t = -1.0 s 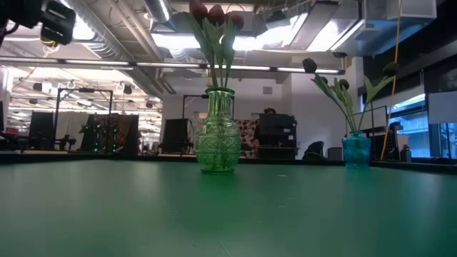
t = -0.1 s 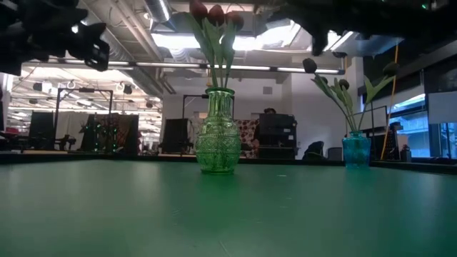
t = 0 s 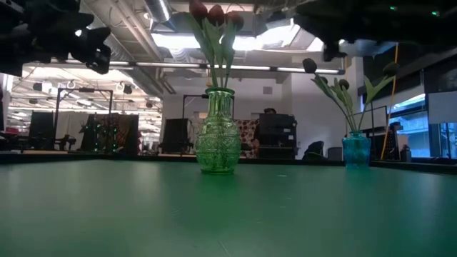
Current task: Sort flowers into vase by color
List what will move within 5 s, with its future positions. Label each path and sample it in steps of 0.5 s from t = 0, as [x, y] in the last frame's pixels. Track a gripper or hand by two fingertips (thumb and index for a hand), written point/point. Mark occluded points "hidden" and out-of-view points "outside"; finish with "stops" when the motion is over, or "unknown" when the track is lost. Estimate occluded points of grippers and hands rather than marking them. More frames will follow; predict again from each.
left robot hand: [104, 72]/[110, 30] [100, 74]/[117, 32] [96, 73]/[113, 30] [96, 68]/[109, 24] [96, 73]/[113, 31] [96, 77]/[116, 37] stops
right robot hand: [327, 61]/[293, 19] [362, 80]/[331, 40] [370, 88]/[341, 48] [379, 92]/[349, 56] [384, 101]/[355, 73] [374, 99]/[358, 69] stops
robot's left gripper: [107, 28]/[92, 17] [114, 29]/[103, 18] [115, 32]/[107, 21] [107, 22]/[96, 11] [115, 37]/[106, 26] stops
robot's right gripper: [290, 6]/[287, 16] [331, 39]/[330, 42] [341, 48]/[340, 49] [349, 53]/[349, 53] [366, 70]/[366, 70] [360, 74]/[360, 74] stops

